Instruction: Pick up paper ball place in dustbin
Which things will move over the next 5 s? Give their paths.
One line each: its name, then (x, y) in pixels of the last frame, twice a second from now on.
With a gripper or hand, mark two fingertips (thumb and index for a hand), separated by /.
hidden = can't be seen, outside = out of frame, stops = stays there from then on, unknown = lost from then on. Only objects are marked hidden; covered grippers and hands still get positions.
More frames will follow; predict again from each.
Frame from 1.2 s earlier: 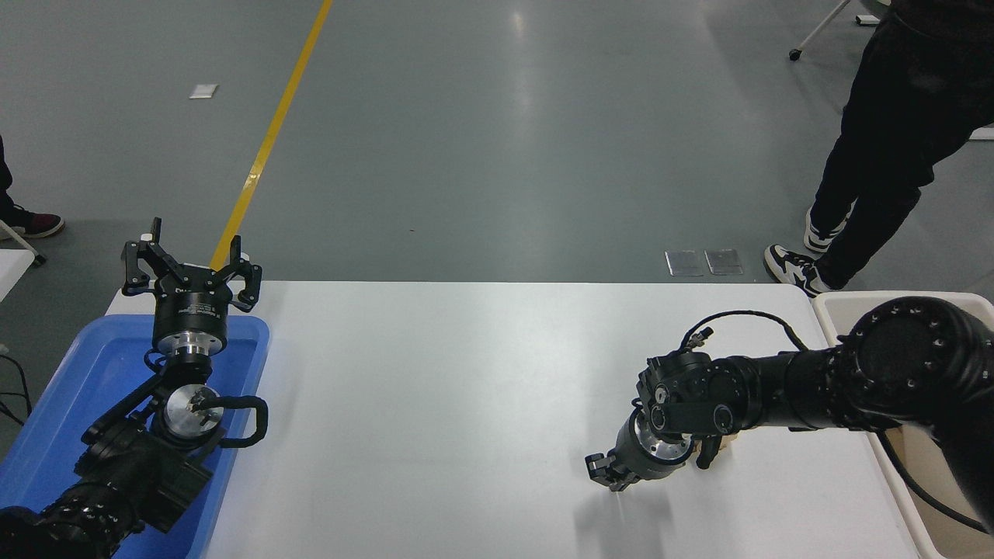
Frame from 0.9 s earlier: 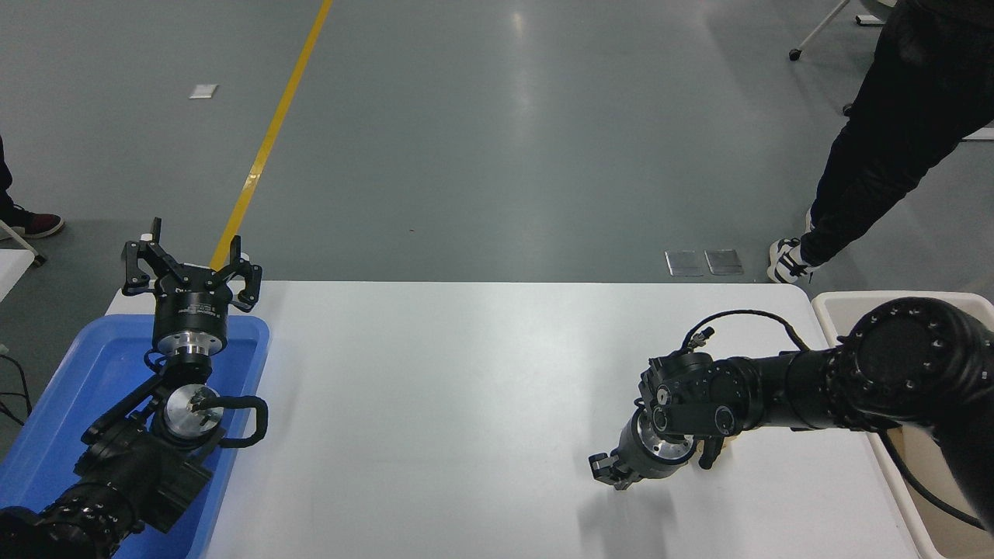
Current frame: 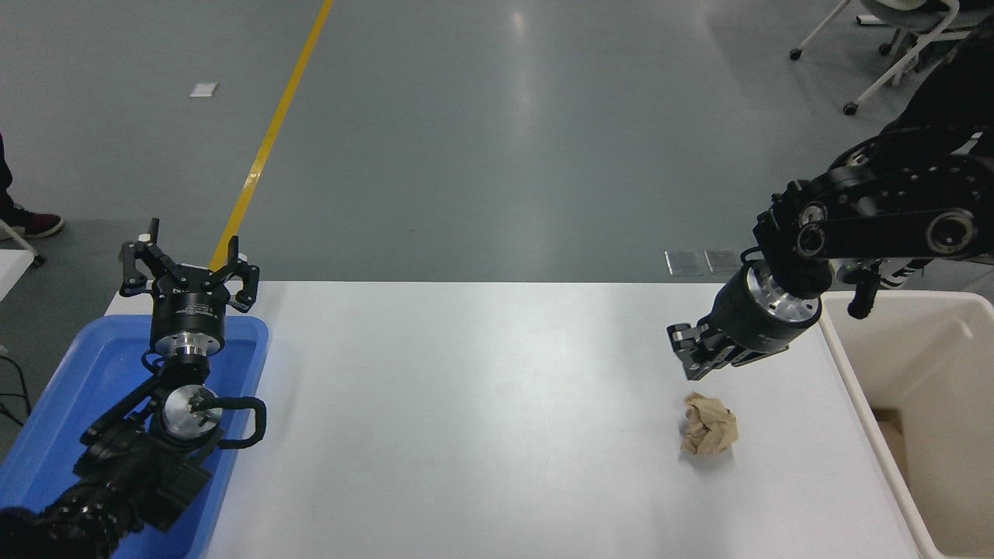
crumpled brown paper ball: (708, 424) (708, 424) (708, 424) (708, 424) (708, 424) (708, 424) (706, 423) (732, 391) (808, 315) (903, 257) (963, 261)
robot's right gripper: (665, 381)/(709, 380) (736, 281)/(818, 288) (794, 272)/(887, 262) (793, 301)/(881, 286) (717, 364)/(784, 359) (689, 403)/(750, 405) (706, 417)/(706, 417) (727, 385)/(727, 385) (827, 270)/(827, 270) (898, 237)/(898, 237) outside

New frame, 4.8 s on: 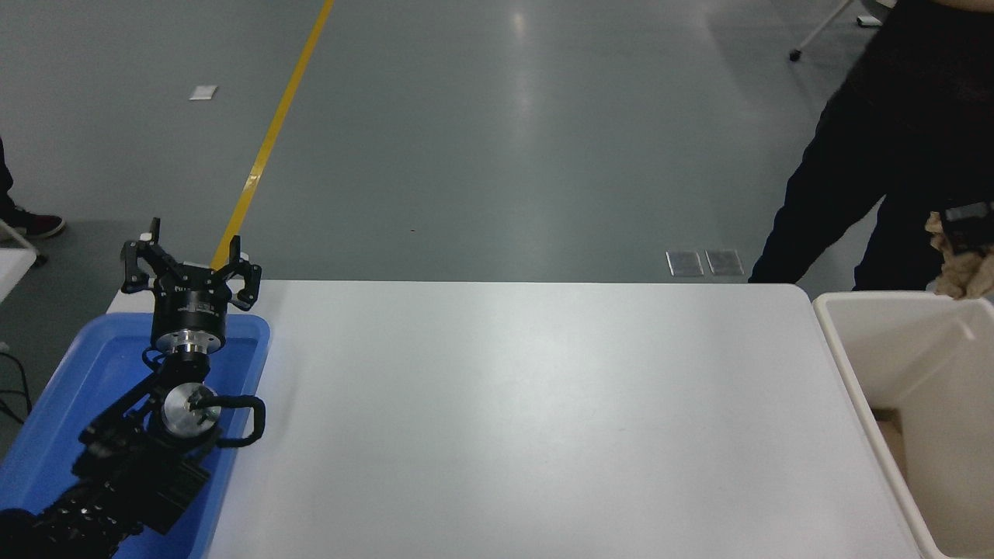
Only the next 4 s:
crumpled brown paper ball: (963, 261) hidden (975, 264) (977, 407) (977, 407) (961, 417) hidden hidden hidden
human hand on the left: outside outside outside outside (919, 157)/(907, 183) (748, 110)/(733, 115) (733, 143)/(720, 149) (788, 126)/(779, 126) (833, 95)/(823, 94)
human hand on the right: outside outside outside outside (958, 208)/(964, 219) outside (963, 197)/(961, 206) (945, 350)/(940, 361) outside
robot's right gripper: (983, 245)/(983, 245) outside outside outside outside (963, 384)/outside (951, 389)/outside (863, 327)/(936, 351) (742, 331)/(822, 330)

